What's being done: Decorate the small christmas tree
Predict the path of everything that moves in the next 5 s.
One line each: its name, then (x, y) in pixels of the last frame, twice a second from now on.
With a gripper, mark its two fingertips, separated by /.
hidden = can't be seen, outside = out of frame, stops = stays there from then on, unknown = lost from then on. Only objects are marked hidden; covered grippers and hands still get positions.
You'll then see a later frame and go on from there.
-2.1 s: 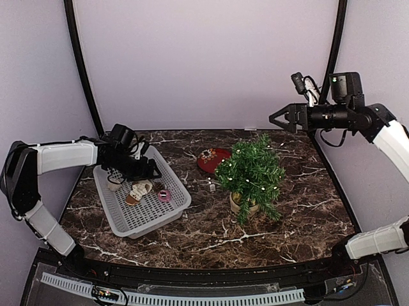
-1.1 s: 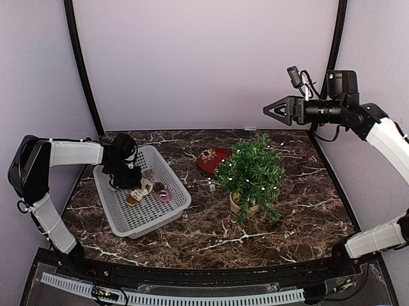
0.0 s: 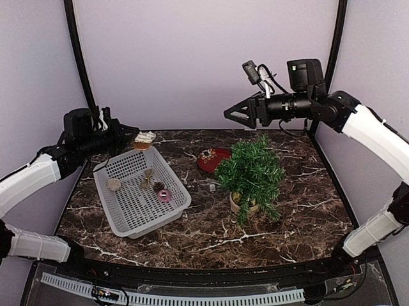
snowman ornament with brown hat: (144, 140) (159, 122) (166, 107) (168, 100) (180, 103) (188, 109) (201, 143) (206, 179) (205, 185) (214, 179) (219, 166)
robot's left gripper: (139, 131)/(139, 131) (151, 112)/(150, 111) (155, 99)/(155, 98) (157, 93)/(157, 92) (170, 96)/(169, 96) (176, 109)/(171, 99) (165, 116)/(173, 131) (192, 156)/(192, 178) (199, 184)/(199, 185) (213, 177)/(213, 178) (213, 163)/(212, 164)
robot's right gripper: (225, 115)/(235, 109) (186, 121)/(199, 114) (172, 130)/(186, 125) (171, 120)/(186, 117) (182, 103)/(190, 105) (192, 109)/(192, 109) (212, 153)/(212, 153) (217, 180)/(217, 180) (218, 181)/(218, 181) (256, 128)/(266, 117) (256, 135)/(268, 129)

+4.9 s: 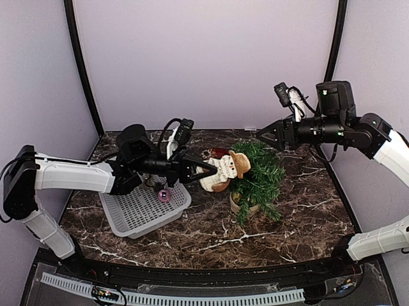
snowman ornament with brown hat: (222, 171) (219, 159) (228, 160) (230, 163) (228, 166) (226, 169) (225, 171) (224, 176) (224, 179) stops
robot's left gripper: (216, 169)/(215, 169) (209, 158)/(209, 158) (222, 157)/(221, 157) (228, 162)/(227, 162) (222, 165)/(222, 165) (221, 169)/(220, 170) (219, 171)/(218, 171) (219, 175)/(219, 175) (213, 170)/(211, 172) (173, 154)/(182, 155) (118, 161)/(142, 156)
robot's right gripper: (257, 135)/(269, 129) (262, 130)/(273, 127) (261, 135)/(272, 132) (261, 140)/(270, 137) (257, 146)/(261, 145) (253, 151)/(257, 149) (255, 155)/(258, 153) (254, 156)/(259, 154) (256, 150)/(263, 147) (260, 145)/(270, 140) (253, 130)/(264, 124)

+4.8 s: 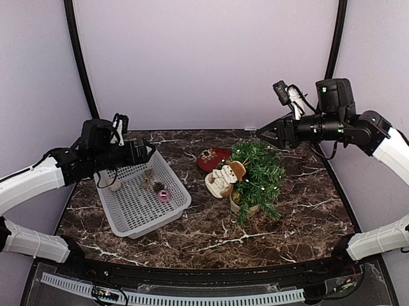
cream pom-pom ornament: (114, 184) (114, 184) (114, 184) (114, 184) (114, 184) (114, 184) (128, 160) (141, 130) (182, 139) (199, 143) (202, 145)
robot's left gripper: (133, 153)/(155, 148) (112, 173)/(131, 172) (119, 169)/(133, 176) (123, 173)/(133, 180) (120, 176)/(126, 182) (122, 183)/(123, 183) (132, 154)/(132, 154) (150, 113)/(150, 113) (186, 123)/(185, 123) (199, 127)/(199, 127) (209, 129)/(208, 129)
robot's right gripper: (257, 134)/(268, 128) (250, 127)/(261, 121) (248, 126)/(257, 119) (247, 126)/(257, 119) (246, 127)/(255, 121) (246, 128)/(255, 121) (245, 125)/(254, 119) (239, 123)/(244, 117) (220, 129)/(221, 120) (211, 138)/(211, 129) (211, 139)/(215, 127)

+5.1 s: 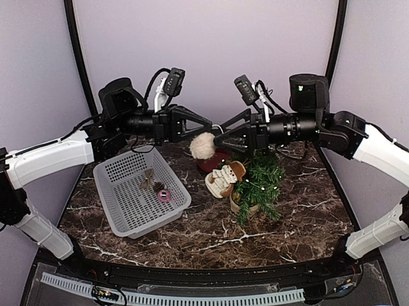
cream pom-pom ornament: (203, 146) (215, 142) (219, 142) (223, 144) (239, 143) (252, 145) (269, 148) (270, 159) (268, 165) stops
robot's left gripper: (211, 126)/(211, 126) (218, 125)/(218, 125) (226, 124)/(225, 124) (225, 123)/(225, 124) (216, 128)/(216, 129) (224, 132)/(224, 136) (224, 132)/(225, 137) (224, 135)/(226, 139) (225, 137)/(227, 141) (224, 140)/(227, 143) (218, 140)/(223, 142)
robot's right gripper: (215, 143)/(219, 130) (219, 142)/(225, 128) (218, 143)/(222, 133) (226, 143)/(227, 139) (239, 148)/(240, 144) (255, 142)/(256, 139) (271, 145)/(273, 144) (270, 157)/(273, 156) (266, 163)/(270, 162) (264, 167)/(272, 164) (266, 156)/(279, 152)

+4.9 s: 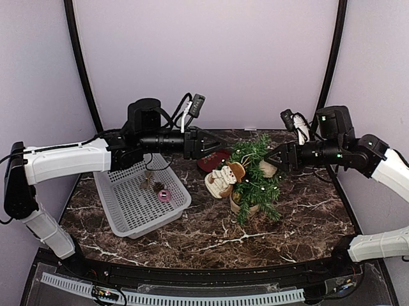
snowman ornament with brown hat: (224, 180) (224, 180) (224, 180) (224, 180) (224, 179) (221, 175) (217, 169) stops
cream pom-pom ornament: (268, 168) (268, 168) (268, 168) (268, 168) (268, 168) (266, 171) (262, 173) stops
robot's left gripper: (221, 140)/(225, 143) (188, 157)/(196, 158) (196, 202)/(202, 204) (210, 202)/(216, 203) (216, 198)/(221, 199) (216, 190)/(221, 190) (211, 181)/(216, 181) (208, 183)/(213, 182) (206, 202)/(212, 205) (217, 220)/(224, 223) (217, 208)/(223, 209)
robot's right gripper: (265, 157)/(278, 154) (279, 142)/(294, 140) (288, 138)/(299, 145) (275, 146)/(281, 153) (269, 151)/(273, 157) (271, 160)/(274, 164) (274, 166)/(277, 171) (279, 169)/(282, 173) (281, 148)/(286, 153) (267, 141)/(272, 147) (263, 151)/(266, 156)

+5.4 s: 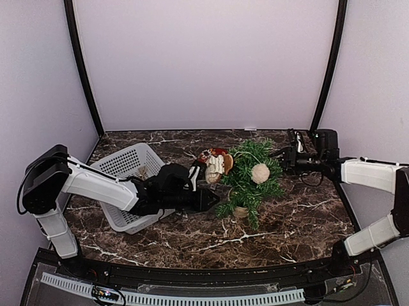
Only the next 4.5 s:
snowman ornament with brown hat: (218, 167) (218, 166) (219, 164) (225, 156) (233, 150) (240, 148) stops
cream pom-pom ornament: (260, 173) (258, 176) (255, 178) (244, 177) (234, 176) (229, 172) stops
robot's left gripper: (212, 198)/(218, 199) (215, 203)/(221, 206) (219, 217)/(226, 221) (214, 194)/(220, 195) (216, 187)/(222, 188) (219, 178)/(226, 180) (200, 177)/(211, 179) (155, 167)/(168, 165) (136, 173)/(145, 172) (134, 178)/(140, 178)
robot's right gripper: (267, 159)/(271, 163) (270, 166)/(273, 170) (272, 172)/(276, 176) (274, 181)/(277, 185) (267, 195)/(270, 200) (258, 199)/(261, 203) (274, 189)/(280, 198) (284, 169)/(294, 180) (287, 142)/(301, 149) (283, 135)/(297, 141)

